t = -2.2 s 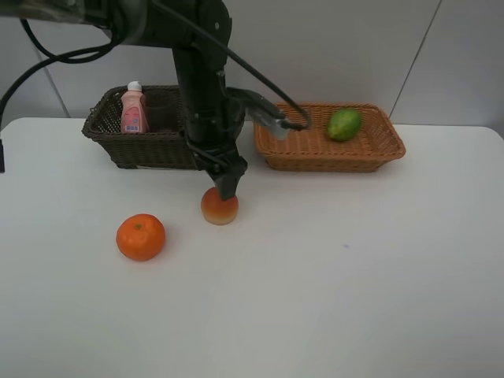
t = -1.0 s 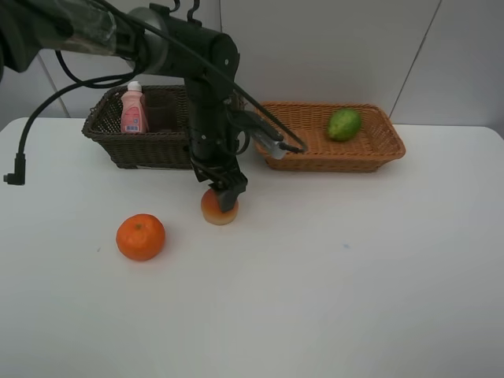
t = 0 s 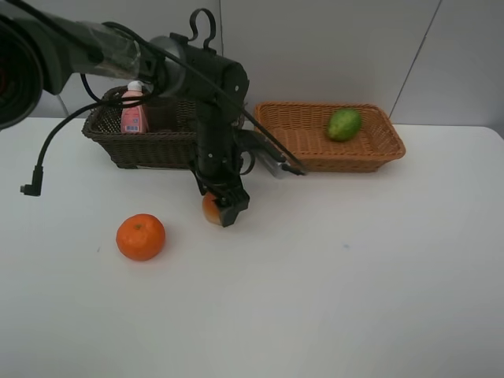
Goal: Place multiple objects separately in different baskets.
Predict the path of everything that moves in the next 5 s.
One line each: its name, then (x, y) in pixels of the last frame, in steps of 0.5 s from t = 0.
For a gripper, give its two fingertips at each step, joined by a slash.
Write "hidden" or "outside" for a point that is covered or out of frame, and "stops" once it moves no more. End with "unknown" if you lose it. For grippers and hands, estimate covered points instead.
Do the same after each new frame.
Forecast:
peach: (220, 206) (220, 206) (220, 206) (220, 206) (219, 206) (218, 207) (220, 207) (231, 203) (256, 177) (291, 134) (310, 111)
black robot gripper: (224, 228)/(208, 199) (226, 227)/(209, 198) (227, 226)/(209, 198) (228, 227)/(209, 199) (227, 227)/(209, 200) (225, 226)/(209, 202) (226, 225)/(212, 202) (238, 220)/(223, 197) (266, 195)/(248, 172) (304, 149)/(284, 129) (324, 123)/(303, 105)

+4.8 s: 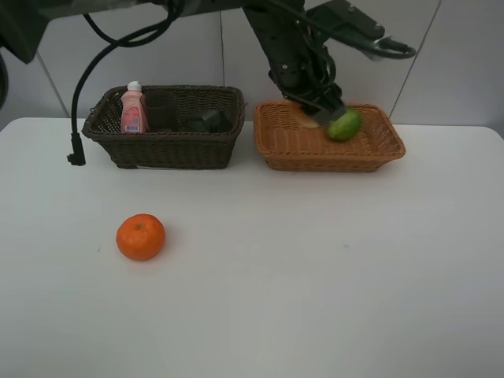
peach: (310, 111) hidden hidden hidden hidden (290, 139) (282, 141) stops
black robot gripper: (324, 126)/(302, 107) (323, 119)/(303, 102) (323, 114)/(303, 98) (319, 129)/(300, 114) (319, 131)/(300, 115) (324, 127)/(297, 107) (323, 130)/(294, 108) (312, 124)/(283, 101) (298, 117)/(268, 93) (273, 112)/(237, 85) (248, 109)/(210, 80)

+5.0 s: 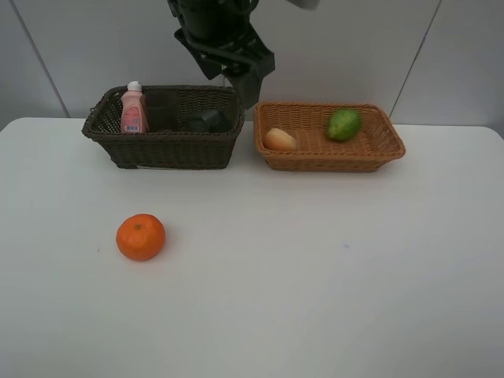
black robot gripper: (248, 109)/(210, 80) (167, 166)/(124, 136) (150, 202)/(106, 176) (138, 231)/(94, 208) (141, 243)/(99, 220) (145, 251)/(105, 227) (149, 253)/(110, 229) (151, 254)/(114, 230) (153, 255)/(116, 230) (155, 255)/(118, 231) (156, 258)/(120, 233)

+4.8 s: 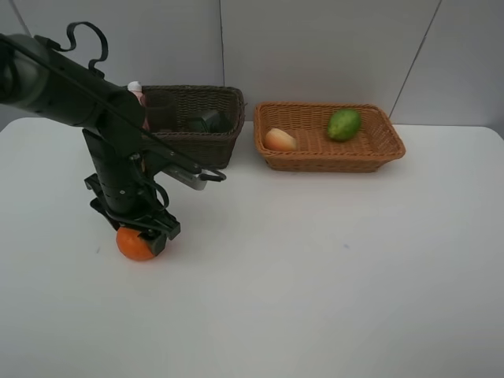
orange: (141, 237) (141, 237) (141, 237) (141, 237) (141, 237) (141, 237) (140, 229) (141, 205) (149, 186) (192, 145) (246, 96)
black robot gripper: (156, 255)/(119, 231) (156, 261)/(120, 235) (156, 264)/(121, 237) (156, 264)/(122, 238) (156, 264)/(123, 238) (156, 263)/(123, 238) (157, 254)/(122, 229) (161, 230)/(123, 205) (170, 210)/(130, 184) (214, 165)/(174, 143) (268, 113)/(230, 95)

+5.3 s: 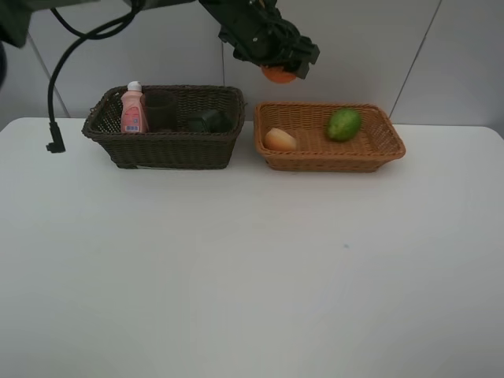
orange: (280, 65) (305, 81) (310, 89) (314, 91) (316, 93) (315, 106) (314, 122) (302, 130) stops
black robot gripper: (302, 79)/(265, 64) (324, 95)/(293, 80) (326, 106)/(298, 87) (330, 110)/(302, 89) (332, 112)/(304, 92) (334, 113)/(303, 91) (336, 114)/(301, 91) (337, 114)/(300, 90) (332, 112)/(295, 87) (305, 87)/(264, 62) (255, 65)/(208, 34)

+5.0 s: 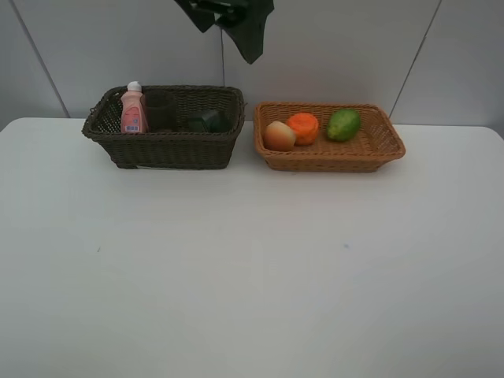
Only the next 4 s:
black robot gripper: (250, 64)/(203, 32) (98, 84)/(39, 55) outside outside outside outside outside outside outside

